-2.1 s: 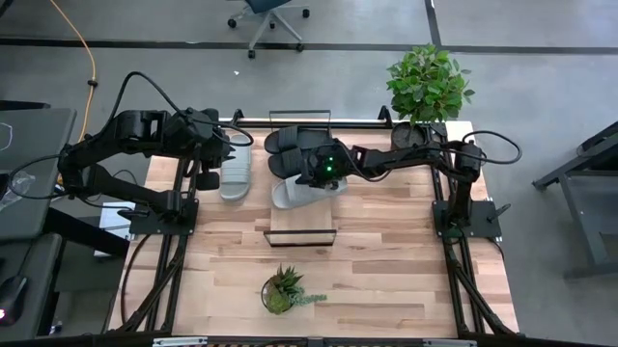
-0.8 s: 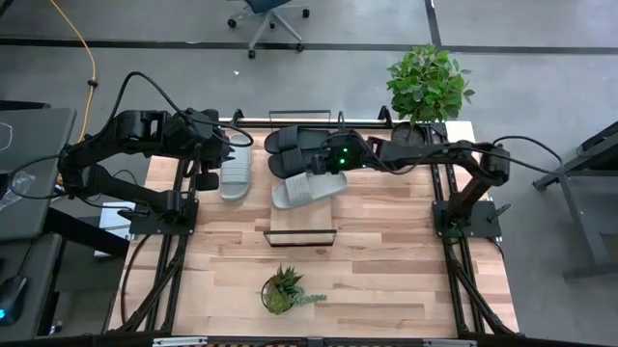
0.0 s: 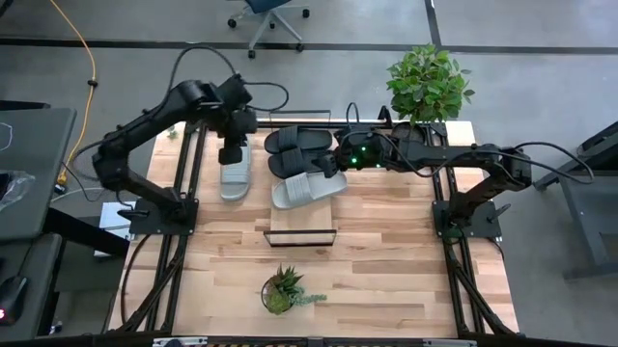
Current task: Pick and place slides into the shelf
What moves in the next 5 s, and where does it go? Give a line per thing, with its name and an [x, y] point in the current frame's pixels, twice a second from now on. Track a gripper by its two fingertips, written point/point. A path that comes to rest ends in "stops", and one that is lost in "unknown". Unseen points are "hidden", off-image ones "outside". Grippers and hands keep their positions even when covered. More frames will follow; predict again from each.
robot's left gripper: [246, 141]/[245, 145] [246, 144]/[246, 147] [234, 170]/[234, 173] [240, 160]/[240, 163] [240, 158]/[240, 161] [239, 154]/[239, 162] [240, 158]/[240, 167] [236, 166]/[235, 173] [235, 167]/[235, 171] [231, 171]/[231, 172] [222, 173]/[222, 173]
robot's right gripper: [311, 162]/[316, 159] [313, 170]/[318, 167] [314, 171]/[319, 167] [315, 173]/[320, 169] stops

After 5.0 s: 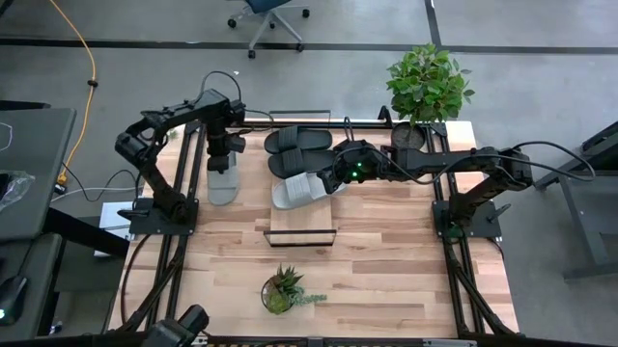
light grey slide sandal: [224, 171] [226, 176] [255, 165] [266, 170] [276, 187] stops
robot's left gripper: [222, 173]/[222, 173] [222, 182]/[222, 183] [247, 174]/[247, 174] [256, 185]/[255, 185] [263, 201]/[263, 201] stops
robot's right gripper: [317, 175]/[322, 171] [317, 175]/[322, 171] [319, 179]/[324, 175] [323, 164]/[328, 161] [317, 154]/[319, 152] [311, 159]/[313, 156] [307, 159]/[311, 156] [299, 162]/[303, 160] stops

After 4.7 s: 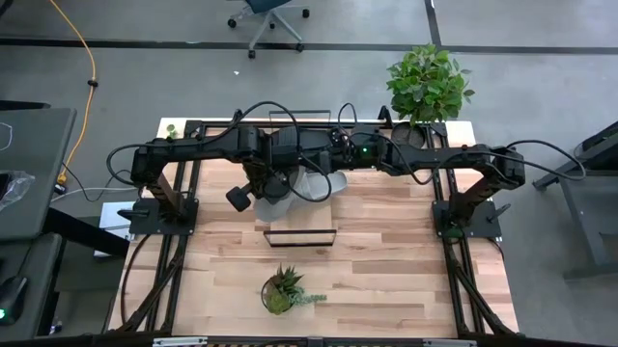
light grey slide sandal: [281, 187] [279, 187] [280, 187] [280, 187] [280, 186] [286, 182] [301, 173] [320, 170] [330, 184] [329, 203] [321, 211]
robot's left gripper: [266, 197]/[266, 197] [266, 197]/[266, 197] [267, 197]/[266, 197] [266, 197]/[266, 197] [266, 195]/[266, 195] [268, 185]/[265, 188] [281, 156]/[278, 160] [275, 137]/[274, 143] [267, 136]/[266, 141] [255, 132]/[254, 138] [252, 133]/[251, 139]
robot's right gripper: [298, 162]/[300, 161] [296, 163]/[298, 162] [295, 161]/[298, 159] [295, 161]/[298, 159] [297, 160]/[298, 160] [300, 161]/[301, 161] [314, 154]/[315, 154] [353, 146]/[354, 146] [360, 169]/[361, 169] [357, 190]/[358, 191] [349, 204]/[350, 205]

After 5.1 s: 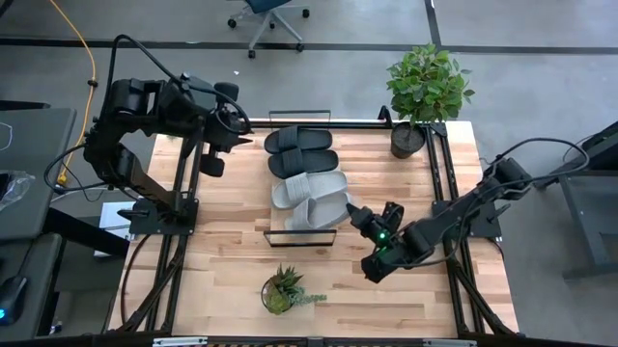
light grey slide sandal: [319, 212] [316, 211] [310, 213] [303, 218] stops
robot's right gripper: [348, 205]/[349, 206] [344, 203]/[345, 204] [342, 208]/[343, 209] [334, 214]/[335, 215] [335, 212]/[337, 213] [336, 214]/[338, 215] stops

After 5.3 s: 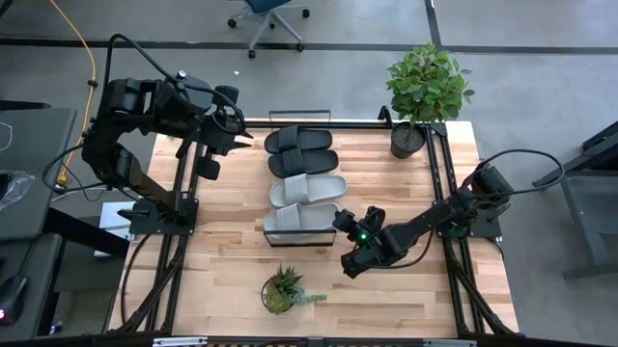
robot's left gripper: [252, 140]/[250, 145] [252, 140]/[250, 145] [252, 140]/[250, 145] [252, 140]/[250, 145] [252, 140]/[250, 145] [251, 140]/[250, 145] [251, 140]/[250, 145] [251, 140]/[250, 145] [251, 139]/[250, 144] [241, 135]/[240, 141] [173, 89]/[175, 96]
robot's right gripper: [336, 212]/[341, 217] [337, 213]/[343, 218] [349, 207]/[356, 211] [359, 200]/[366, 202] [359, 177]/[359, 177] [353, 169]/[353, 169] [346, 175]/[346, 175] [338, 183]/[338, 183] [343, 183]/[343, 183] [349, 174]/[349, 174] [389, 128]/[389, 128]

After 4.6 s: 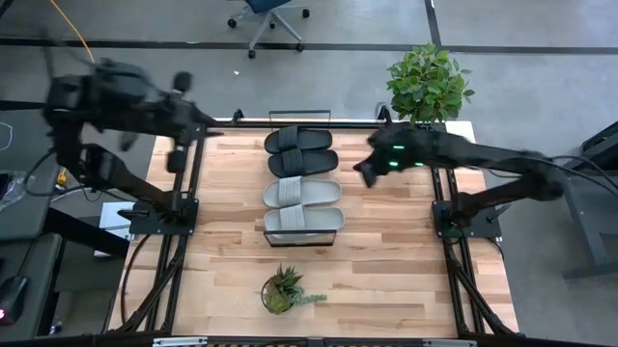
robot's left gripper: [226, 128]/[225, 134] [185, 99]/[186, 106] [230, 146]/[231, 151] [245, 170]/[245, 174] [246, 177]/[246, 178] [245, 187]/[245, 187] [245, 198]/[245, 198] [243, 197]/[243, 197] [243, 189]/[243, 189] stops
robot's right gripper: [353, 169]/[353, 169] [392, 134]/[392, 134] [375, 163]/[375, 163] [385, 167]/[385, 167] [388, 171]/[388, 171] [388, 173]/[388, 173] [389, 171]/[389, 171] [387, 173]/[387, 173] [403, 168]/[403, 168] [396, 178]/[396, 178] [384, 184]/[384, 184]

